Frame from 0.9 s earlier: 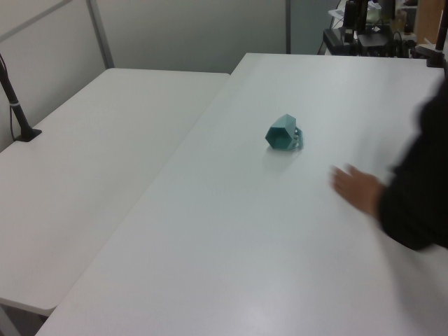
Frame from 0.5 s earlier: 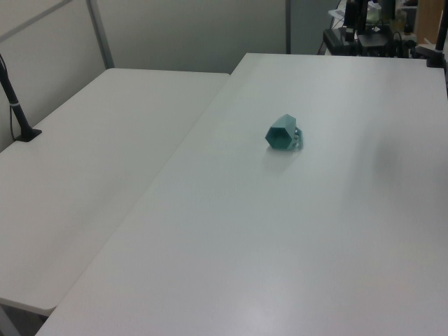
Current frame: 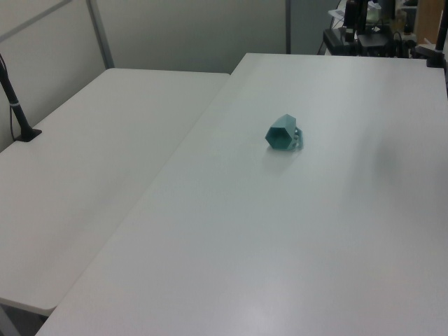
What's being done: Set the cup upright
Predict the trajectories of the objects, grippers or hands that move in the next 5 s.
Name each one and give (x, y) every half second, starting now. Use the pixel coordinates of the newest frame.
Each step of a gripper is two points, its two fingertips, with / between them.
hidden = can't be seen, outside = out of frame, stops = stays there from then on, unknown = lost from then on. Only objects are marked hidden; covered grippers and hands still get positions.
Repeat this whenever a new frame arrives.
teal faceted cup: (283, 133) (283, 133) (283, 133) (283, 133) (283, 133) (283, 133) hidden hidden hidden (281, 106) (291, 106)
gripper: (358, 29)/(349, 40) (338, 37)/(327, 50) (309, 63)/(295, 87) (284, 102)/(274, 134) (276, 115)/(271, 146) (274, 114)/(270, 143) (278, 116)/(275, 142) (277, 121)/(276, 126) (277, 120)/(277, 123) (279, 96)/(279, 97) (294, 89)/(293, 91)

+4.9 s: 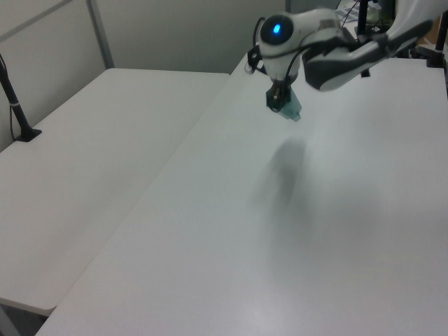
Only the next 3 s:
teal faceted cup: (286, 104) (307, 112) (322, 121) (324, 132) (324, 137) (326, 141) (326, 141)
gripper: (287, 89)/(286, 90) (317, 92)/(316, 93) (329, 114)/(328, 115) (328, 123)/(327, 123) (329, 128)/(328, 128) (330, 129)/(326, 131) (336, 102)/(320, 112)

